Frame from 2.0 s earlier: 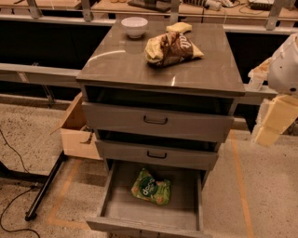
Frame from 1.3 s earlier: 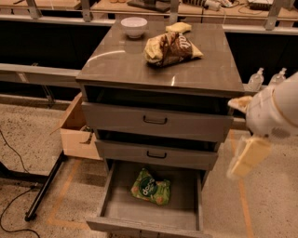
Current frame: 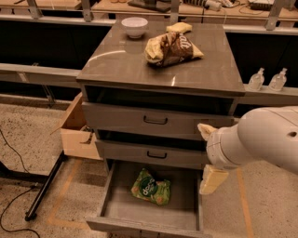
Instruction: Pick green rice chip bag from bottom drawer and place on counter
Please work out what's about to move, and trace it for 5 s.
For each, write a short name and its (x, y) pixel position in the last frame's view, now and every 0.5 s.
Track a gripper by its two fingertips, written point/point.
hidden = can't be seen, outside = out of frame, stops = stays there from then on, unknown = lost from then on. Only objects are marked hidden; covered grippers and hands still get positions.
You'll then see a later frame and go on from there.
robot gripper: (198, 125)/(202, 193) (193, 128)/(193, 192) (180, 134)/(181, 191) (172, 142)/(173, 193) (168, 151)/(170, 198) (169, 152)/(170, 199) (170, 157)/(168, 202) (170, 162)/(167, 205) (169, 167)/(164, 207) (169, 170)/(162, 208) (167, 169)/(158, 206)

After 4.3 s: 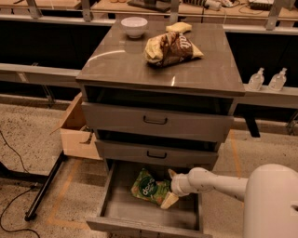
green rice chip bag: (151, 188) (151, 188) (151, 188) (151, 188) (151, 188) (150, 188) (149, 189) (152, 189) (155, 189) (159, 189) (163, 191)
robot gripper: (169, 170)/(162, 208) (168, 169)/(160, 207) (166, 169)/(157, 204) (164, 168)/(155, 202) (162, 170)/(153, 202) (160, 174)/(152, 203) (156, 180)/(150, 199) (158, 181)/(154, 198) (161, 183)/(158, 197) (165, 185)/(162, 197) (169, 186)/(167, 199)

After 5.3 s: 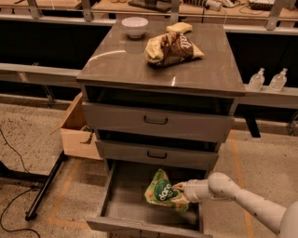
green rice chip bag: (166, 192) (167, 191) (167, 191) (169, 187) (168, 181) (166, 173) (165, 151) (166, 122) (163, 90) (160, 54) (159, 40)
robot gripper: (172, 187)/(170, 200) (172, 186)/(171, 199) (172, 185)/(171, 199) (175, 181)/(176, 198) (176, 175)/(178, 194) (175, 168)/(176, 188) (175, 147)/(174, 167) (177, 117)/(177, 139) (174, 85)/(175, 107) (171, 50)/(173, 72) (170, 37)/(172, 59)

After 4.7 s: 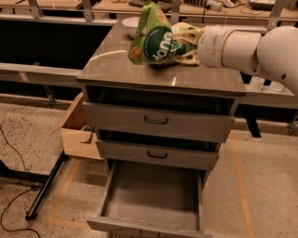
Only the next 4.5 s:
green rice chip bag: (162, 39) (163, 40) (172, 40) (178, 40) (179, 41) (179, 44) (179, 49) stops
brown chip bag: (172, 49) (172, 49) (172, 49) (171, 49) (169, 48) (167, 47) stops
robot gripper: (173, 37)/(174, 59) (174, 37)/(175, 58) (183, 36)/(184, 56) (188, 36)/(188, 55) (189, 37)/(188, 56) (188, 38)/(187, 58) (188, 36)/(185, 59) (199, 18)/(186, 71) (218, 6)/(200, 66) (231, 0)/(212, 59)

